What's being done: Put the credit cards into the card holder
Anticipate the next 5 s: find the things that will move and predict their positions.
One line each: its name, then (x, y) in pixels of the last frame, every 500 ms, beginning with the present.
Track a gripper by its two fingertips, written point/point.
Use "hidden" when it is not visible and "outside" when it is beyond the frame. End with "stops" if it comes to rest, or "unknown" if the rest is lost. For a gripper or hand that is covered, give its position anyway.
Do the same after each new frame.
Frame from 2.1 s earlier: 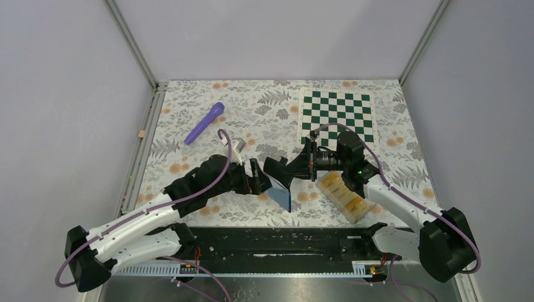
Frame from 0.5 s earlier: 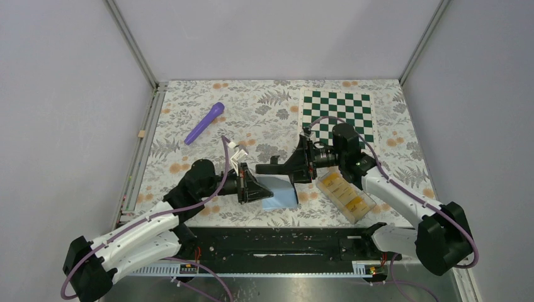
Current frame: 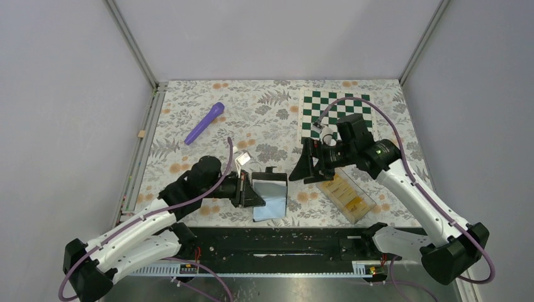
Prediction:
black card holder with blue sleeves: (270, 196) (269, 201) (269, 206) (274, 208) (262, 197) (263, 198) (267, 200) (271, 202) stops
robot's left gripper: (265, 202)/(265, 202) (265, 207)/(265, 207) (265, 212)/(265, 212) (259, 203)/(266, 209) (235, 174)/(253, 181) (236, 176)/(255, 181) (237, 186)/(258, 188) (239, 213)/(257, 208) (247, 203)/(261, 199) (249, 195)/(265, 192) (233, 187)/(255, 185)
robot's right gripper: (289, 179)/(303, 181) (280, 200)/(296, 192) (271, 198)/(279, 193) (275, 203)/(275, 203) (265, 191)/(265, 191) (270, 189)/(271, 190) (279, 192)/(296, 200) (281, 189)/(300, 192) (282, 197)/(299, 202) (276, 204)/(294, 210) (286, 183)/(308, 187)

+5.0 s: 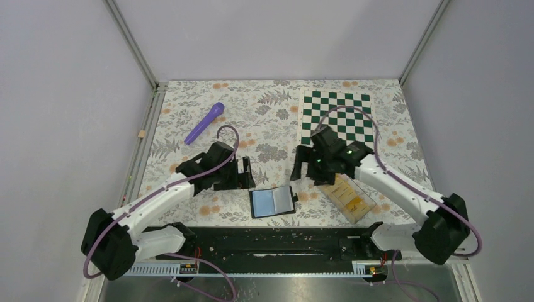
black card holder with blue sleeves: (273, 202) (273, 202) (273, 202) (273, 202) (273, 202) (273, 202) (273, 202) (273, 202) (277, 203) (284, 204) (285, 204)
clear plastic box of orange cards: (345, 195) (345, 195) (345, 195) (342, 192) (335, 182) (323, 169) (307, 159) (295, 160) stops
orange credit card: (355, 205) (355, 205) (355, 205) (353, 201) (346, 191) (335, 175) (320, 163) (307, 163) stops
robot's left gripper: (233, 186)/(254, 185) (230, 193)/(251, 190) (231, 194)/(252, 191) (231, 194)/(252, 192) (232, 195)/(253, 193) (233, 197)/(254, 195) (235, 206)/(256, 203) (241, 202)/(259, 201) (255, 199)/(267, 200) (260, 199)/(275, 202) (255, 178)/(274, 181)
robot's right gripper: (292, 178)/(314, 183) (342, 175)/(363, 190) (364, 199)/(382, 216) (362, 208)/(369, 213) (359, 196)/(362, 198) (351, 177)/(352, 178) (331, 161)/(332, 161) (318, 161)/(320, 161) (311, 158)/(326, 159) (312, 164)/(328, 166) (311, 160)/(318, 161)

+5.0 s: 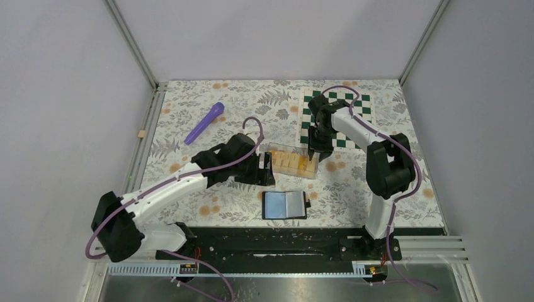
clear plastic box of orange cards: (292, 161) (290, 162) (290, 163) (289, 163) (284, 164) (270, 172) stops
orange credit card: (305, 164) (302, 165) (302, 167) (301, 168) (296, 169) (282, 174) stops
robot's left gripper: (255, 180)/(274, 182) (250, 177)/(270, 178) (249, 176)/(269, 177) (246, 178)/(266, 179) (245, 179)/(265, 180) (245, 179)/(265, 179) (256, 179)/(273, 177) (275, 169)/(285, 168) (276, 173)/(284, 171) (282, 177)/(290, 175) (275, 177)/(286, 176)
robot's right gripper: (310, 160)/(319, 161) (304, 167)/(307, 167) (298, 166)/(314, 165) (310, 165)/(327, 164) (309, 170)/(312, 170) (296, 174)/(298, 174) (291, 176)/(304, 175) (291, 171)/(302, 173) stops

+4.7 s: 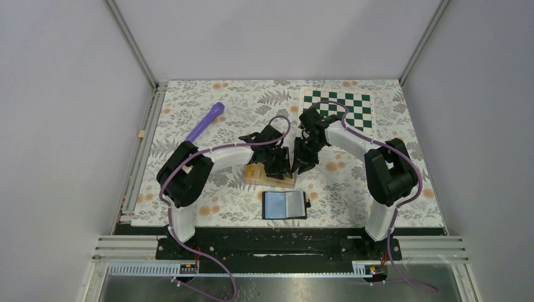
orange credit card: (282, 174) (282, 174) (282, 174) (282, 174) (282, 174) (282, 174) (282, 174) (284, 173) (285, 173) (276, 150) (270, 175)
robot's left gripper: (283, 178)/(292, 176) (273, 177)/(285, 176) (278, 178)/(290, 177) (279, 178)/(281, 178) (280, 176)/(281, 176) (280, 177)/(281, 177) (280, 178)/(283, 178) (286, 178)/(289, 178) (287, 179)/(288, 179) (275, 157)/(276, 157) (265, 184)/(266, 184)
robot's right gripper: (292, 172)/(298, 173) (293, 174)/(298, 175) (294, 174)/(295, 174) (294, 174)/(295, 175) (294, 174)/(295, 175) (294, 175)/(295, 175) (294, 175)/(295, 175) (294, 175)/(295, 175) (293, 175)/(297, 176) (291, 162)/(311, 165) (289, 182)/(304, 186)

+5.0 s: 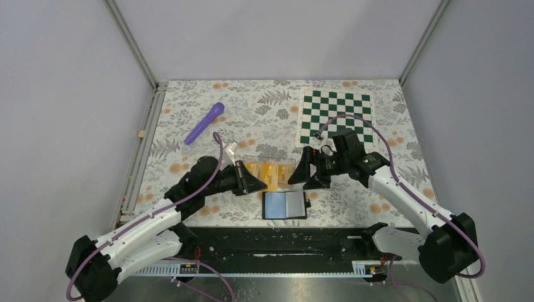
clear plastic box of orange cards: (269, 172) (269, 172) (269, 172) (269, 172) (269, 172) (271, 163) (272, 157) stops
orange credit card: (270, 177) (272, 177) (277, 179) (293, 181) (304, 183) (305, 186) (306, 187) (298, 191) (291, 194) (286, 197) (285, 200)
robot's left gripper: (266, 185)/(267, 185) (270, 186)/(270, 186) (267, 189)/(271, 188) (263, 188)/(270, 187) (268, 188)/(276, 189) (274, 178)/(283, 178) (268, 182)/(278, 181) (257, 204)/(266, 200) (259, 206)/(265, 203) (260, 206)/(263, 204) (261, 206)/(261, 206)
robot's right gripper: (288, 182)/(302, 187) (276, 178)/(278, 180) (277, 178)/(277, 178) (305, 177)/(305, 177) (306, 181)/(306, 181) (307, 185)/(307, 185) (308, 185)/(308, 185) (297, 191)/(297, 191) (293, 191)/(293, 191) (288, 194)/(288, 194) (285, 198)/(285, 198)

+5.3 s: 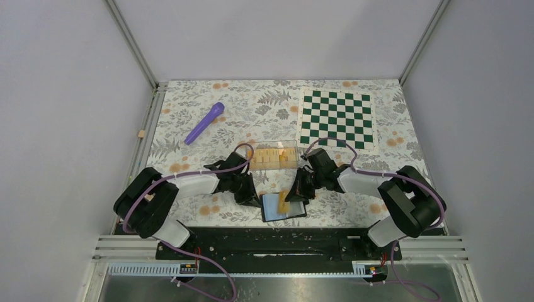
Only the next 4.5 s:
orange credit card: (285, 202) (285, 204) (284, 204) (284, 205) (282, 206) (280, 207) (279, 208) stops
robot's left gripper: (261, 205)/(261, 205) (262, 204)/(262, 204) (262, 204)/(262, 204) (262, 203)/(262, 203) (262, 203)/(262, 203) (262, 203)/(262, 203) (262, 202)/(262, 202) (262, 203)/(263, 203) (255, 202)/(265, 199) (263, 207)/(272, 201)
robot's right gripper: (286, 200)/(286, 200) (286, 202)/(286, 202) (284, 202)/(284, 202) (285, 203)/(285, 203) (283, 204)/(283, 204) (281, 205)/(281, 206) (278, 205)/(290, 209) (274, 206)/(280, 208) (276, 206)/(285, 207) (285, 210)/(285, 210)

